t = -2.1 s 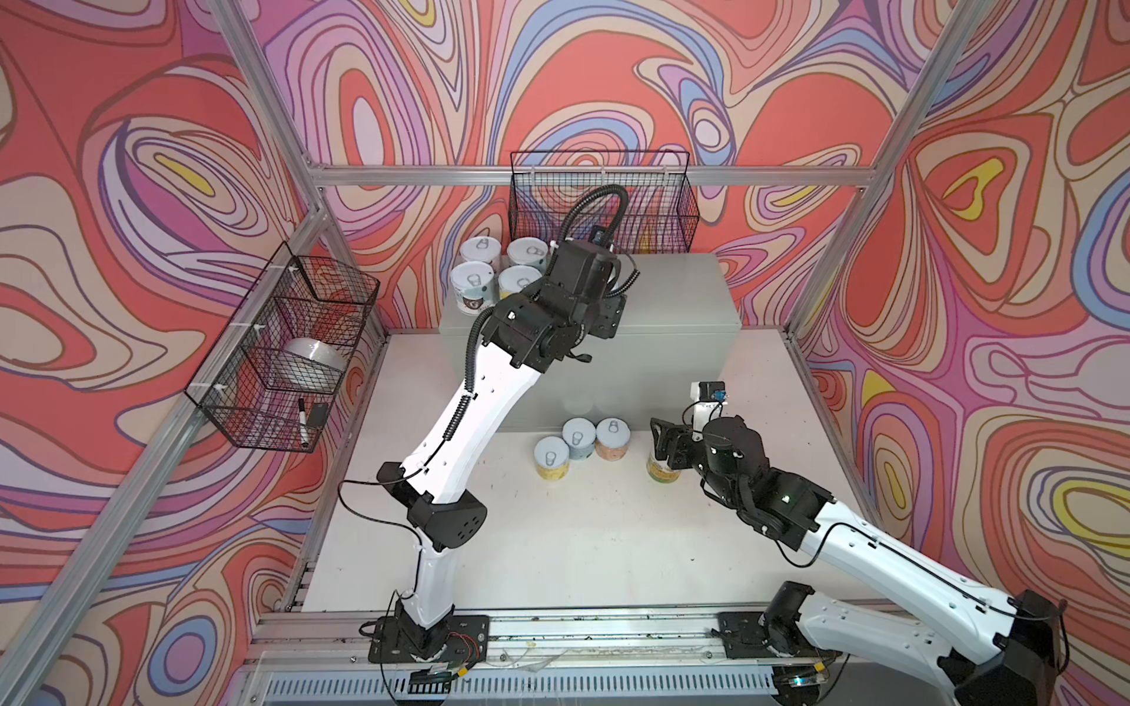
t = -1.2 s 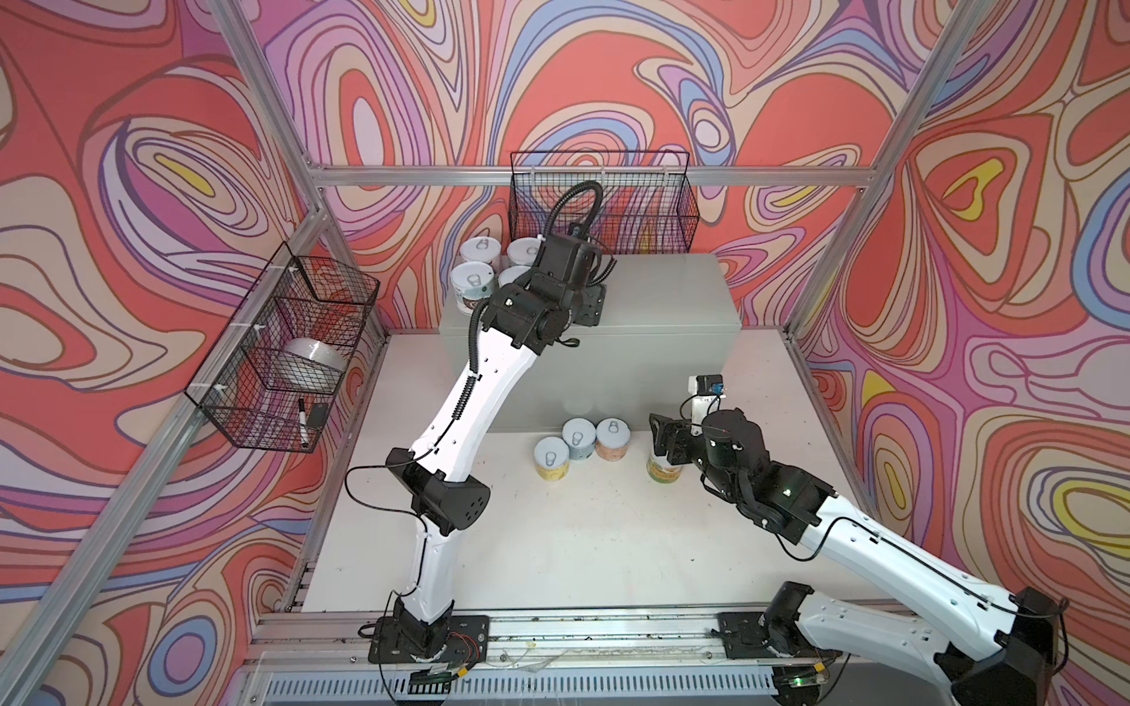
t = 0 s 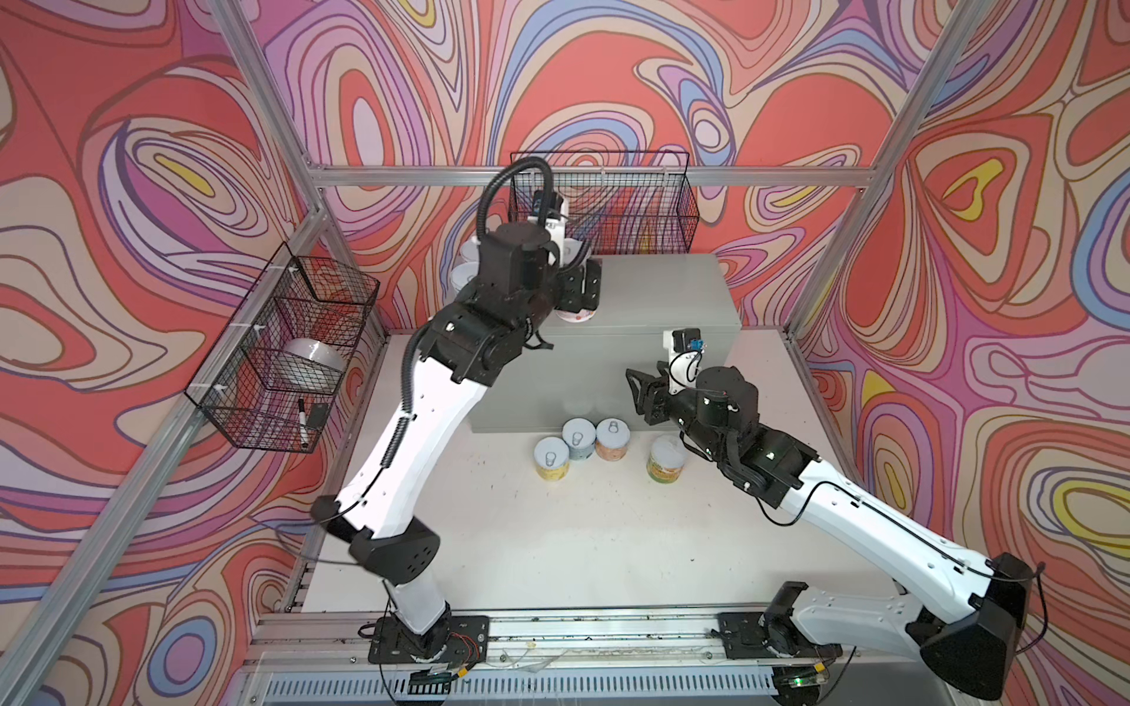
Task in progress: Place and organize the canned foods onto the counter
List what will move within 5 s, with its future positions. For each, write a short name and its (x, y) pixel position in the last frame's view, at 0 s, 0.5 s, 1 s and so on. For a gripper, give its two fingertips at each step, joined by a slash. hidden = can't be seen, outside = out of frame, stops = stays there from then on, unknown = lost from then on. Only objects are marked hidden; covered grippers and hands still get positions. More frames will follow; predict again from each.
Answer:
robot's left gripper: (545, 254)/(601, 263) (504, 363)/(560, 377) (501, 434)/(550, 444) (497, 456)/(543, 463) (499, 465)/(546, 472) (507, 466)/(553, 471) (513, 466)/(557, 471) (526, 465)/(569, 471) (530, 464)/(571, 468) (535, 459)/(572, 460) (538, 457)/(568, 458)
robot's right gripper: (628, 371)/(655, 365) (608, 322)/(632, 314) (591, 307)/(612, 300) (579, 301)/(599, 294) (595, 315)/(623, 305) (601, 421)/(633, 407) (615, 458)/(646, 451) (616, 463)/(649, 457) (620, 464)/(653, 459) stops

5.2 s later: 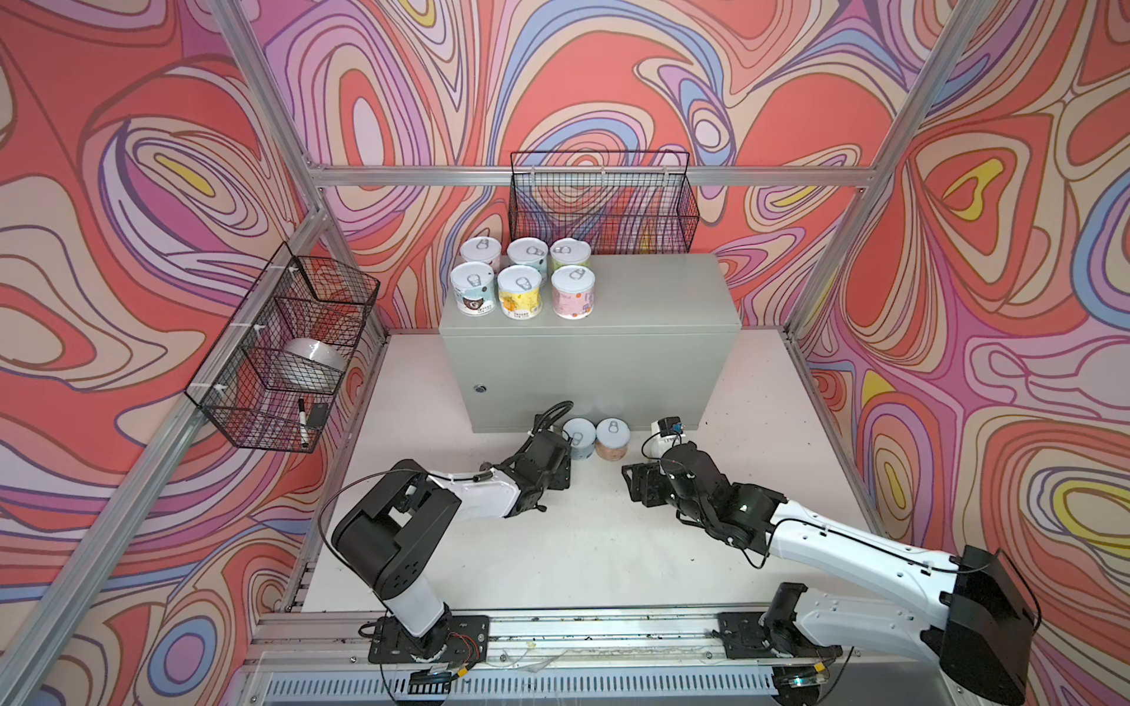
robot's left gripper: (535, 460)/(565, 463) (537, 458)/(569, 465) (554, 441)/(588, 453) (562, 427)/(597, 442) (565, 401)/(602, 419) (600, 330)/(641, 351) (620, 306)/(658, 329) (632, 282)/(670, 300) (613, 273)/(652, 285) stops
robot's right gripper: (623, 469)/(655, 465) (624, 475)/(655, 470) (631, 479)/(662, 474) (633, 480)/(664, 476) (630, 477)/(661, 473) (629, 476)/(659, 472) (630, 460)/(660, 457) (633, 441)/(665, 437) stops

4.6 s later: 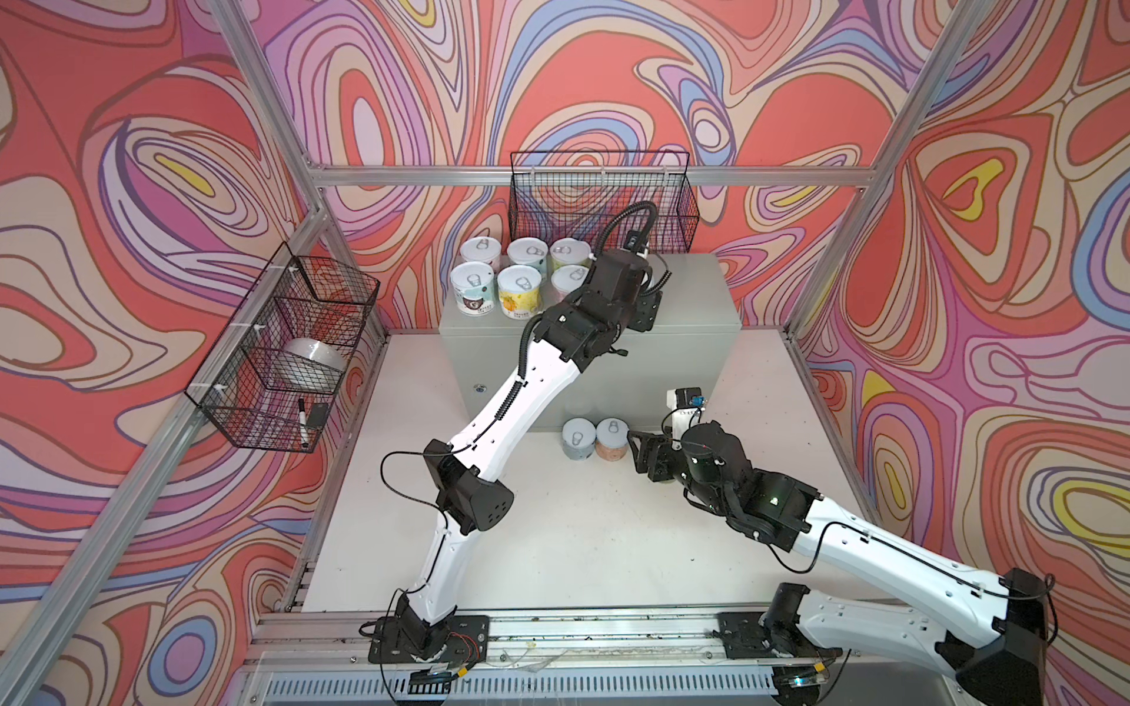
yellow-labelled can: hidden hidden hidden (634, 295) (633, 293) (630, 289) (617, 275) (613, 267) stops
robot's left gripper: (617, 284)/(654, 294) (612, 273)/(661, 285) (626, 260)/(677, 273) (560, 229)/(626, 248) (488, 339)/(546, 353) (485, 406)/(535, 417) (505, 418)/(552, 428) (507, 423)/(553, 432) (509, 426)/(555, 435) stops
robot's right gripper: (629, 434)/(663, 430) (626, 434)/(662, 431) (633, 402)/(667, 397) (641, 340)/(675, 332) (634, 308)/(663, 300) (622, 301)/(649, 293) (607, 287)/(633, 280) (604, 277)/(630, 271) (603, 275)/(629, 270) (601, 281)/(627, 276) (590, 287)/(615, 281)

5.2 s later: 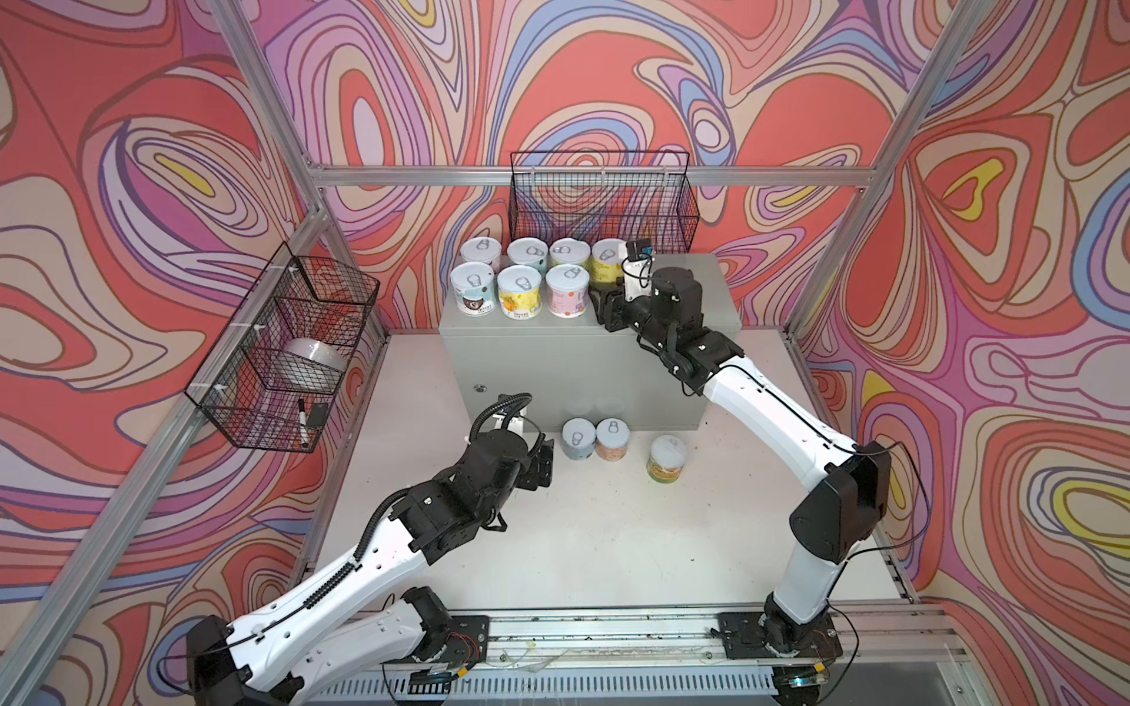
orange-labelled can: (613, 438) (613, 438) (613, 438) (613, 438) (613, 438) (613, 438) (613, 438) (613, 438) (616, 439) (625, 427) (636, 360)
robot's left gripper: (506, 434)/(552, 443) (508, 451)/(554, 460) (514, 460)/(559, 468) (516, 466)/(560, 475) (512, 470)/(555, 479) (512, 473)/(555, 481) (512, 475)/(555, 484) (514, 475)/(555, 483) (513, 474)/(555, 481) (516, 467)/(558, 476) (523, 459)/(566, 470)
robot's right gripper: (589, 288)/(614, 282) (607, 307)/(642, 295) (612, 427)/(647, 414) (601, 465)/(634, 457) (602, 468)/(636, 461) (599, 456)/(632, 449) (596, 447)/(630, 438) (595, 441)/(626, 433) (599, 445)/(626, 438) (605, 436)/(634, 428) (614, 365)/(649, 356)

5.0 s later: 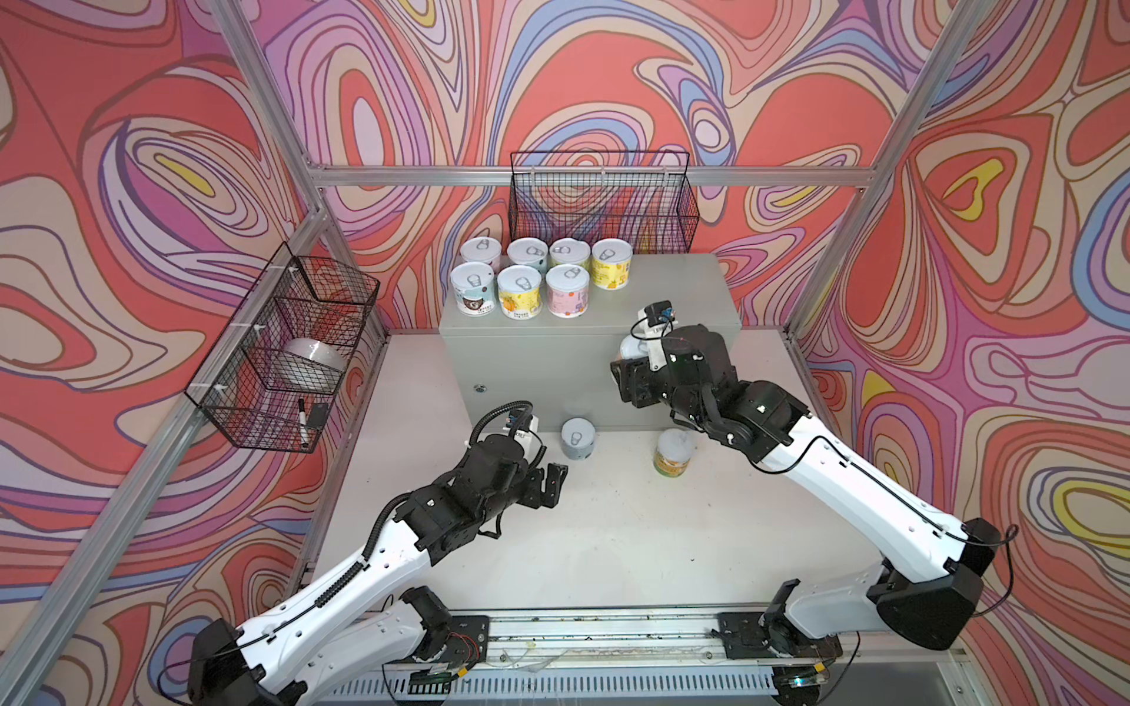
orange-labelled can: (636, 360) (630, 335) (624, 311) (619, 292) stops
robot's right gripper: (614, 365)/(649, 356) (602, 303)/(639, 290) (603, 300)/(637, 289) (599, 296)/(634, 286) (597, 297)/(631, 286) (594, 290)/(632, 278) (592, 282)/(629, 271) (601, 278)/(639, 267) (601, 266)/(640, 256) (639, 288)/(671, 279) (626, 315)/(648, 308)

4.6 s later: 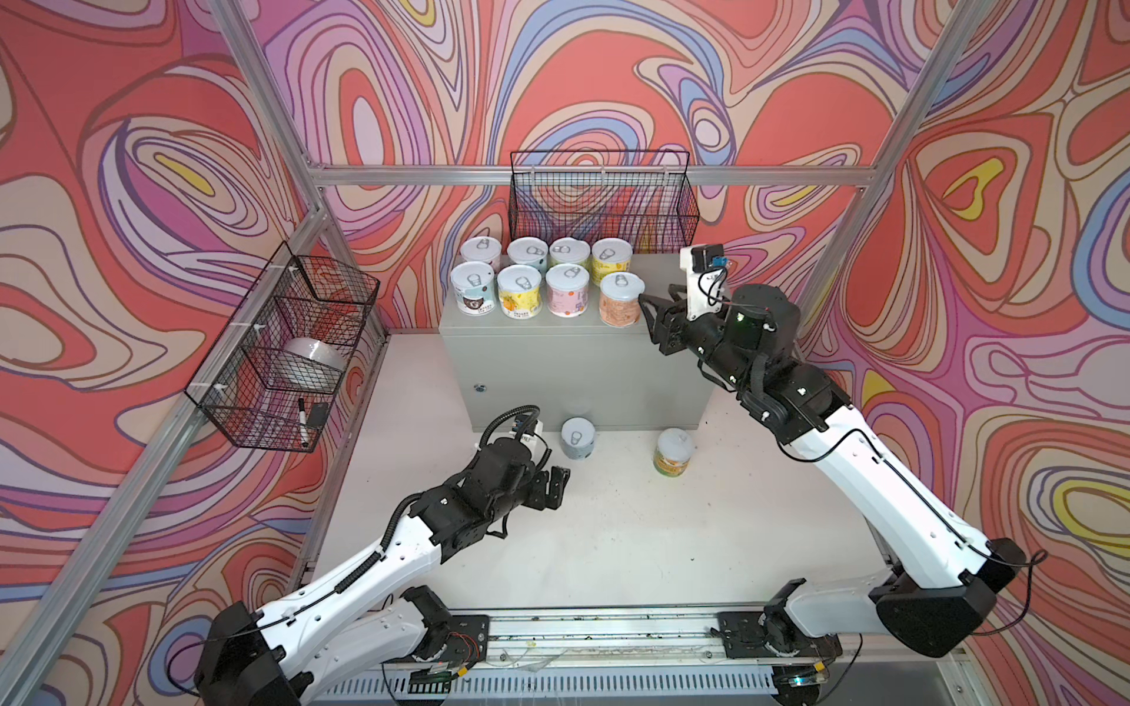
robot's left gripper: (527, 463)/(568, 473) (527, 465)/(567, 475) (526, 465)/(566, 475) (525, 467)/(565, 477) (518, 472)/(559, 481) (505, 471)/(548, 478) (495, 485)/(537, 486) stops
robot's right gripper: (640, 298)/(667, 290) (623, 315)/(645, 309) (616, 312)/(637, 306) (610, 311)/(632, 305) (619, 338)/(649, 326) (593, 449)/(623, 430) (568, 481)/(605, 461) (567, 464)/(605, 451) (557, 446)/(594, 436) stops

